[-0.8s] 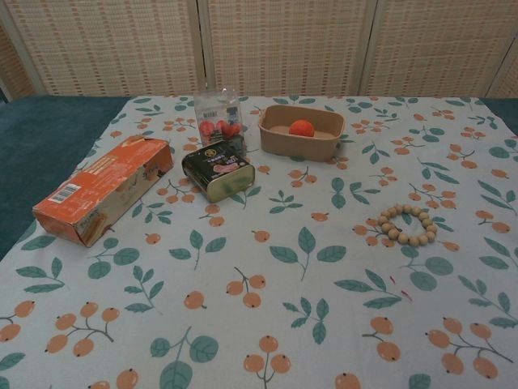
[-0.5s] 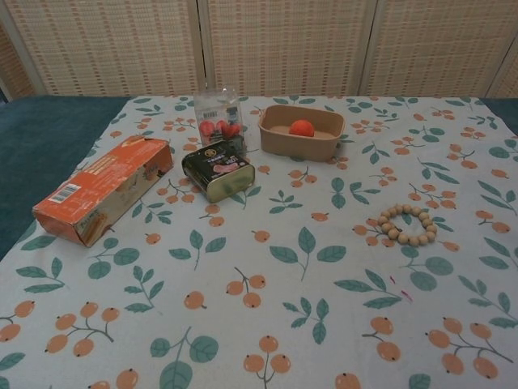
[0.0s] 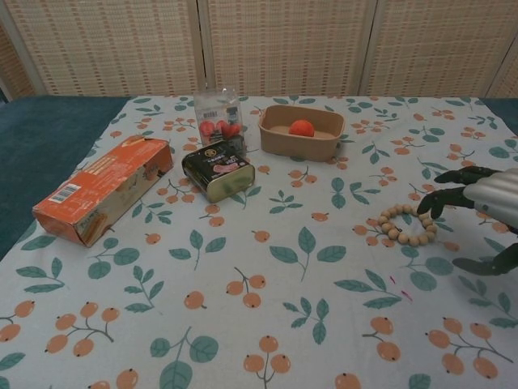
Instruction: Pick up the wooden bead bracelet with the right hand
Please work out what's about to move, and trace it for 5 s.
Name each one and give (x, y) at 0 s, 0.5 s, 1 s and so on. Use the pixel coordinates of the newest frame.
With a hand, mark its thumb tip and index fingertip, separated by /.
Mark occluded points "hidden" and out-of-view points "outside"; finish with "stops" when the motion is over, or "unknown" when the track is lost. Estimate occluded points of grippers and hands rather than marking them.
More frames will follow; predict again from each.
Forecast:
wooden bead bracelet: (407, 224) (409, 230) (412, 233) (404, 226) (382, 197) (378, 163) (393, 176) (405, 184) (415, 190) (419, 193) (417, 195)
robot hand: (453, 262)/(434, 217) (435, 259)/(422, 234) (417, 252)/(409, 240) (396, 228)/(394, 224) (379, 175)/(380, 185) (389, 132)/(374, 145) (408, 144)/(378, 160) (417, 150)/(398, 171) (425, 158)/(415, 176) (428, 166)/(420, 180) (425, 175)/(413, 185)

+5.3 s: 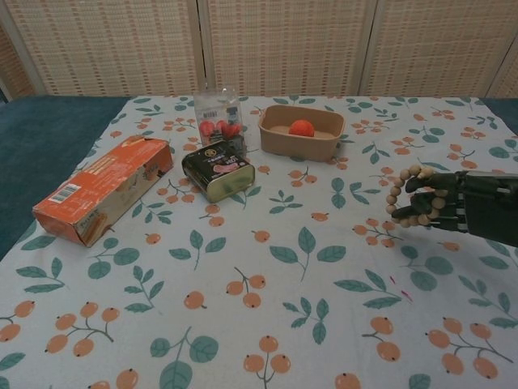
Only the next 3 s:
wooden bead bracelet: (416, 196) (412, 203) (400, 209) (402, 201) (416, 182) (409, 177) (397, 194)
robot hand: (426, 182)/(406, 189) (418, 169)/(400, 199) (412, 183)/(388, 206) (419, 190)/(390, 200) (434, 184)/(404, 186) (423, 197)/(403, 198) (422, 225)/(385, 204)

